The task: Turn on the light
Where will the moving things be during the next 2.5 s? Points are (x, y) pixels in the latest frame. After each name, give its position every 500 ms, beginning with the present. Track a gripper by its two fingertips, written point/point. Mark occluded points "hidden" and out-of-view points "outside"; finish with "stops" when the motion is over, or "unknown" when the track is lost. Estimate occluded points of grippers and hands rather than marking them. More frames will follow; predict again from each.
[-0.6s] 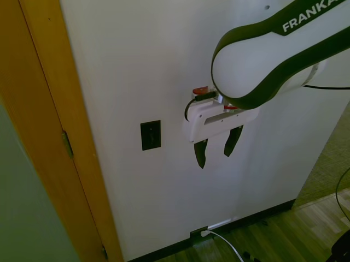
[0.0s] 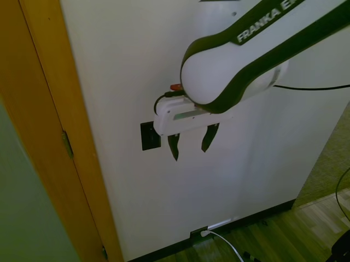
robot gripper: (177, 161)/(205, 152) (149, 152)/(174, 148) (143, 146)/(168, 142) (146, 143)/(164, 140) (151, 143)/(158, 142) (153, 146)/(155, 145)

